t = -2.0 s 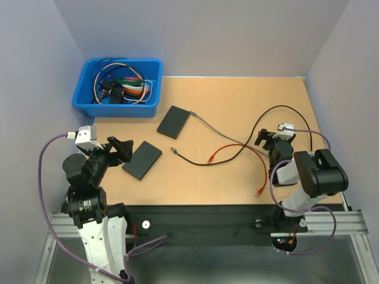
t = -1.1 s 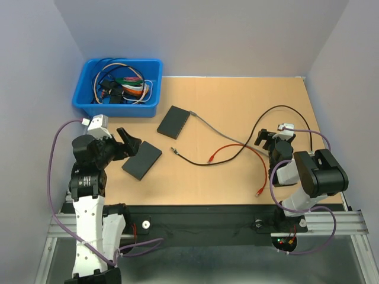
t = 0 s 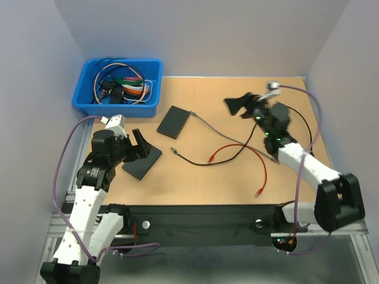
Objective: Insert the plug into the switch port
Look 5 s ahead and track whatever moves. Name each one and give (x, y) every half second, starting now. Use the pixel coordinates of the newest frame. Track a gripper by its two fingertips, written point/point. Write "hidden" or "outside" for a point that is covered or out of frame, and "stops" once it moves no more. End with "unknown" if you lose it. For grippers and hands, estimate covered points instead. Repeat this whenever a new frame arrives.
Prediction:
black ethernet cable: (251, 135) (251, 135) (251, 135) (251, 135) (249, 137) (254, 140) (254, 141) (254, 141) (253, 141) (244, 145) (235, 148)
robot's left gripper: (133, 149)/(151, 146) (136, 143)/(153, 141) (136, 143)/(153, 141) (136, 142)/(153, 141) (137, 142)/(152, 140) (150, 135)/(162, 134) (180, 141)/(191, 140) (187, 140)/(194, 139) (190, 138)/(191, 138) (185, 137)/(186, 137) (172, 146)/(173, 148)
robot's right gripper: (225, 100)/(238, 100) (183, 145)/(188, 143) (178, 159)/(184, 156) (177, 155)/(184, 151) (178, 155)/(178, 155) (189, 156)/(189, 156) (190, 150)/(190, 150) (192, 151)/(192, 151) (191, 151)/(191, 151) (187, 155)/(193, 147) (183, 168)/(182, 158)

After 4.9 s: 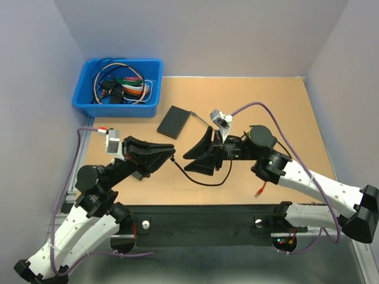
black network switch: (142, 160) (142, 160) (142, 160) (142, 160) (142, 160) (142, 160) (142, 160) (143, 161) (153, 162) (161, 162) (164, 162)
black ethernet cable: (236, 148) (232, 150) (233, 150) (233, 150) (238, 155) (257, 172) (263, 172) stops
robot's left gripper: (175, 145)/(176, 147) (175, 148)/(175, 150) (176, 147)/(177, 149) (176, 147)/(176, 149) (161, 134)/(172, 138) (136, 141)/(153, 133) (130, 153)/(143, 141) (126, 158)/(137, 145) (140, 159)/(151, 148) (150, 158)/(161, 149) (156, 156)/(166, 150)
robot's right gripper: (184, 167)/(183, 157) (181, 169)/(179, 160) (175, 168)/(174, 162) (173, 163)/(173, 162) (177, 153)/(177, 153) (183, 165)/(184, 165) (181, 167)/(181, 167) (186, 172)/(186, 172) (186, 172)/(186, 172) (186, 174)/(187, 174) (183, 175)/(183, 174)

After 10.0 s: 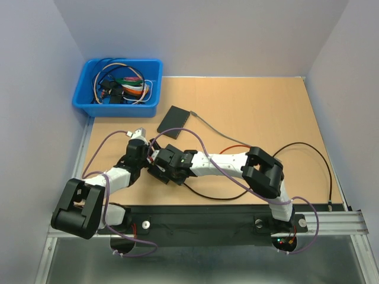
black network switch: (166, 164) (168, 164) (170, 165) (169, 164) (168, 164) (167, 155) stops
robot's left gripper: (157, 157)/(167, 153) (158, 158)/(169, 154) (161, 158)/(171, 154) (161, 159)/(170, 155) (158, 158)/(168, 153) (164, 152)/(172, 147) (167, 156)/(175, 149) (173, 150)/(183, 144) (154, 156)/(166, 151) (160, 153)/(172, 150) (204, 158)/(216, 161)
robot's right gripper: (178, 179)/(179, 179) (179, 179)/(179, 179) (180, 180)/(180, 179) (180, 178)/(180, 178) (179, 177)/(179, 176) (170, 166)/(170, 166) (168, 166)/(177, 156) (172, 159)/(185, 148) (179, 122)/(194, 120) (205, 136)/(222, 136) (233, 127)/(251, 131)

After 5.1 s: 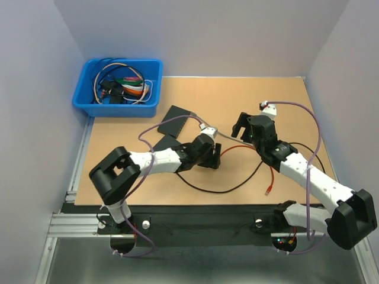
red ethernet cable: (258, 151) (258, 151) (262, 155) (257, 146) (249, 143) (241, 142) (236, 141) (238, 142) (237, 145) (234, 147) (231, 149)
robot's left gripper: (207, 159)/(219, 162) (213, 166)/(222, 169) (218, 168)/(218, 168) (211, 157)/(211, 157) (203, 165)/(203, 165) (191, 163)/(191, 163) (190, 162)/(190, 162) (190, 164)/(190, 164) (188, 165)/(189, 165) (185, 162)/(186, 162) (182, 161)/(183, 161)
robot's right gripper: (234, 126)/(252, 131) (239, 129)/(257, 134) (239, 132)/(257, 135) (220, 134)/(235, 127) (202, 145)/(208, 133) (199, 163)/(200, 152) (191, 173)/(193, 160) (189, 166)/(191, 152) (185, 167)/(188, 156) (185, 166)/(187, 156) (182, 166)/(184, 157)

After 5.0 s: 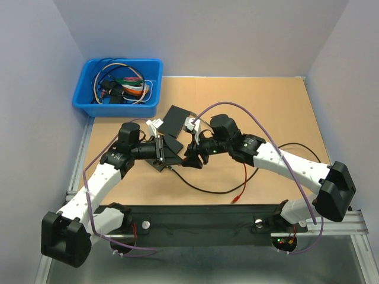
red ethernet cable: (231, 149) (230, 150) (220, 204) (223, 205) (217, 206) (206, 202) (202, 199) (200, 198) (199, 197) (196, 195) (194, 192)
robot's left gripper: (182, 161)/(183, 161) (181, 159)/(182, 159) (181, 150)/(183, 147) (180, 151)/(183, 149) (172, 152)/(175, 152) (170, 156)/(174, 158) (168, 155)/(172, 157) (168, 154)/(171, 155) (168, 152)/(170, 154) (167, 150)/(170, 152) (166, 150)/(169, 151)
robot's right gripper: (181, 166)/(183, 157) (180, 163)/(182, 156) (183, 167)/(183, 167) (190, 175)/(190, 174) (180, 179)/(180, 178) (171, 177)/(170, 176) (167, 178)/(166, 177) (166, 174)/(166, 173) (165, 171)/(165, 171) (165, 168)/(165, 167) (165, 161)/(165, 160)

